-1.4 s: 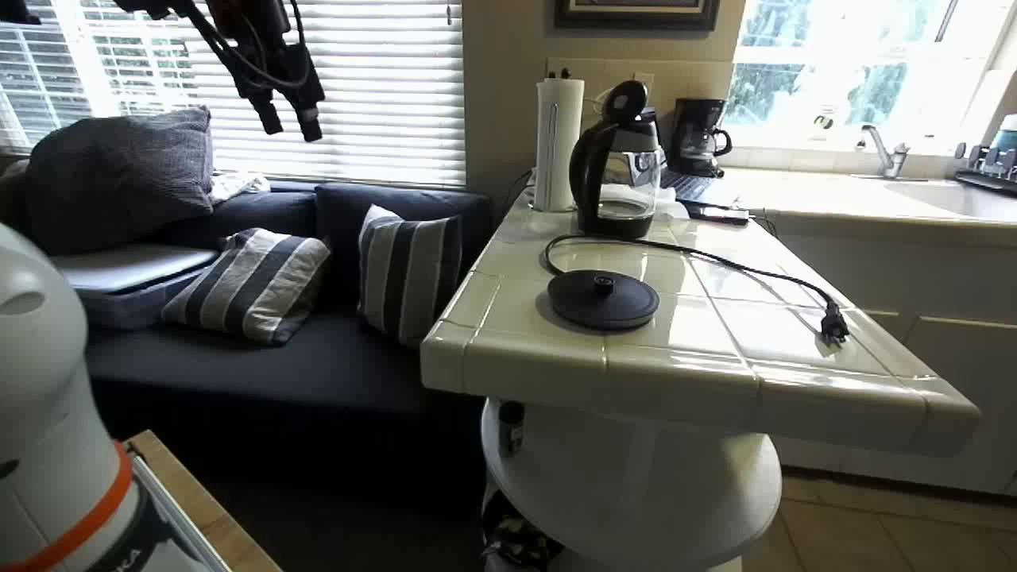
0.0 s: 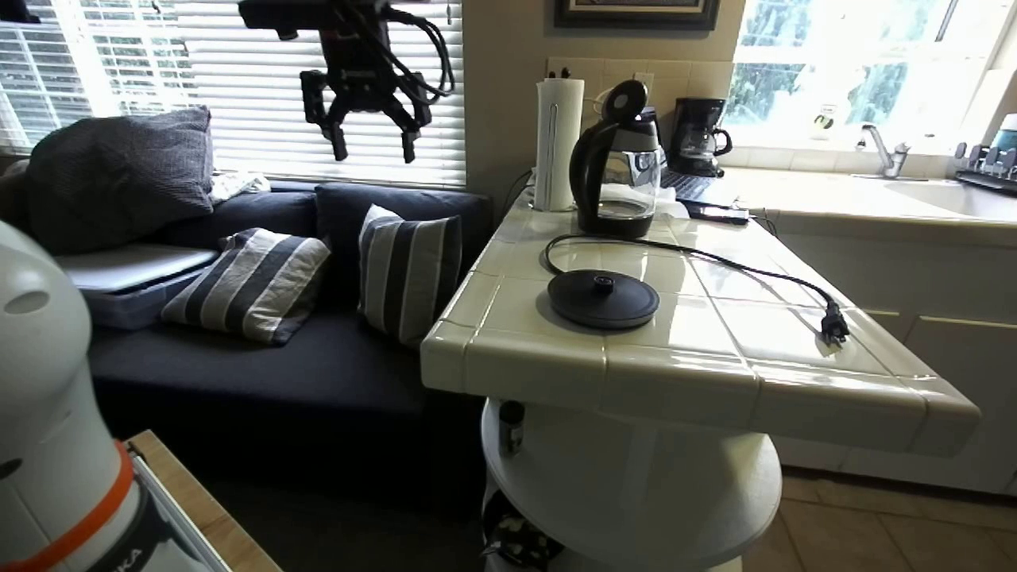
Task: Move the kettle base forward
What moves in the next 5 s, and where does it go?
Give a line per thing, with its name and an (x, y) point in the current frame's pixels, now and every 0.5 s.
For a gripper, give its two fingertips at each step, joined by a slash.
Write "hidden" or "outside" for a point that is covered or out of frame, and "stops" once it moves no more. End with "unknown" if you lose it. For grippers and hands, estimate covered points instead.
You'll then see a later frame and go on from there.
round black kettle base with cord: (602, 299) (602, 299) (602, 299) (602, 299) (602, 299) (602, 299) (602, 299) (602, 299) (602, 299) (588, 307) (572, 308)
gripper: (410, 163)/(347, 161) (481, 199)/(416, 205) (523, 216)/(463, 224) (523, 214)/(463, 223) (543, 224)/(489, 234) (560, 257)/(515, 264) (571, 264)/(539, 269) (564, 270)/(549, 273) (564, 273)/(552, 275) (565, 276)/(559, 277) (572, 283)/(565, 282)

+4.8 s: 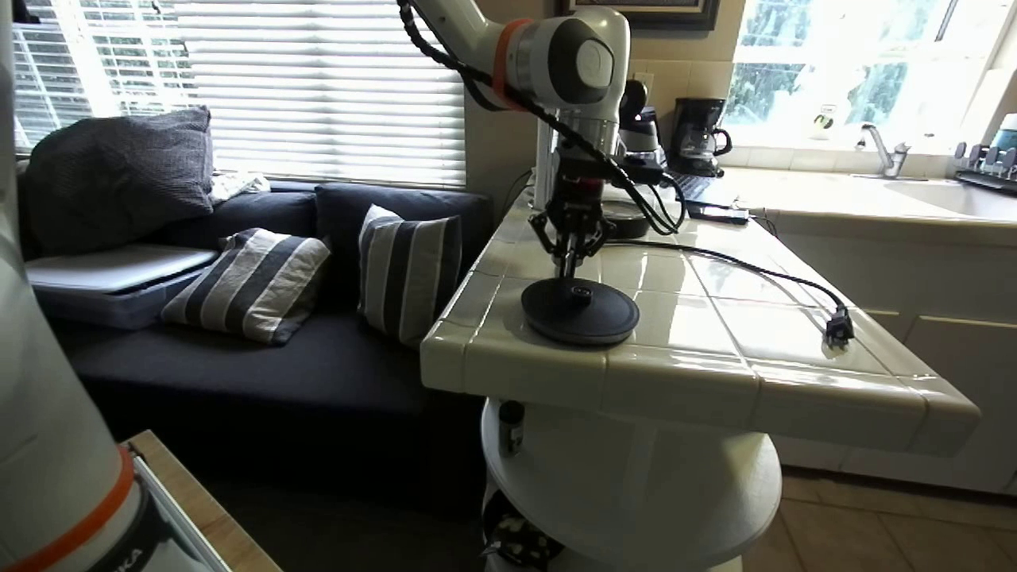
round black kettle base with cord: (580, 311) (567, 299) (569, 288) (572, 287) (573, 283) (577, 278) (586, 271) stops
gripper: (568, 282)/(562, 281) (583, 278)/(577, 276) (612, 273)/(605, 271) (638, 284)/(633, 282) (643, 281)/(638, 279) (646, 280)/(642, 277) (656, 283)/(654, 281) (661, 283)/(659, 279) (683, 258)/(673, 244) (695, 214)/(672, 199) (695, 187)/(651, 175)

